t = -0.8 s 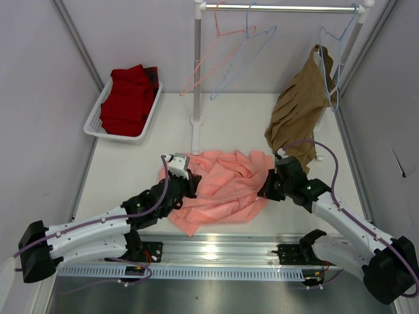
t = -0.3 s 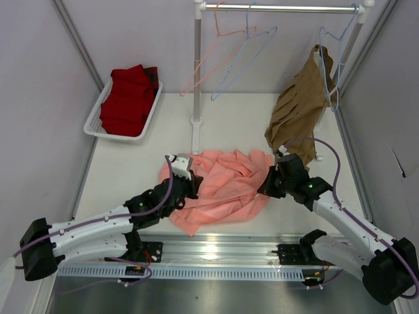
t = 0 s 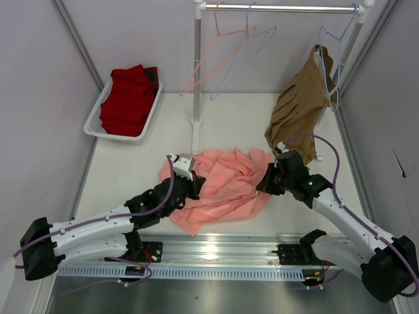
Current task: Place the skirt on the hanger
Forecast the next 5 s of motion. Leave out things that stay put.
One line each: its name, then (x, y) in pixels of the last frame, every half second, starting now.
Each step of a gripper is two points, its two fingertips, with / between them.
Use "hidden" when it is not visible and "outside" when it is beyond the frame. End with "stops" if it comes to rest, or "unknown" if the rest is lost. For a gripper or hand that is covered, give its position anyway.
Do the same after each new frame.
pink pleated skirt: (219, 188) (218, 187) (216, 186) (211, 184) (212, 174) (215, 168) (216, 173) (217, 178) (219, 179) (221, 178) (224, 180)
pink wire hanger: (217, 194) (215, 187) (211, 173) (209, 151) (215, 131) (223, 120) (230, 126) (244, 143) (249, 145) (250, 144) (252, 146)
robot's left gripper: (204, 178)/(204, 178) (204, 172)/(204, 172) (199, 160)/(199, 160) (200, 137)/(200, 137) (206, 109)/(206, 109) (228, 96)/(228, 96) (234, 103)/(234, 103) (246, 118)/(246, 118) (254, 121)/(254, 121) (255, 119)/(255, 119) (258, 122)/(258, 122)
robot's right gripper: (257, 188)/(257, 188) (247, 181)/(247, 181) (247, 169)/(247, 169) (249, 151)/(249, 151) (252, 130)/(252, 130) (258, 132)/(261, 132) (263, 150)/(276, 142) (243, 133)/(257, 116) (235, 142)/(244, 130) (242, 142)/(247, 134) (244, 139)/(244, 139)

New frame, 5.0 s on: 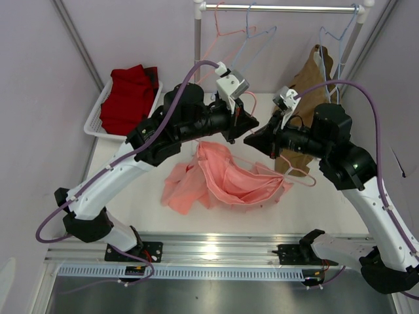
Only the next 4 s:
pink pleated skirt: (225, 180) (240, 185) (263, 174) (277, 132) (285, 112) (284, 107) (279, 113) stops
pink wire hanger: (253, 147) (270, 159) (288, 128) (307, 76) (320, 51) (319, 46) (311, 55) stops
robot's left gripper: (258, 122)/(258, 122) (255, 106)/(267, 121) (227, 75)/(244, 91) (194, 84)/(211, 99) (189, 93)/(205, 107) (193, 98)/(210, 111) (195, 100)/(212, 113) (197, 106)/(214, 117) (183, 120)/(201, 129)
robot's right gripper: (245, 139)/(245, 139) (262, 148)/(262, 148) (281, 118)/(281, 118) (302, 67)/(302, 67) (320, 37)/(320, 37) (313, 34)/(313, 34) (305, 47)/(307, 48) (299, 47)/(318, 57) (301, 104)/(320, 115)

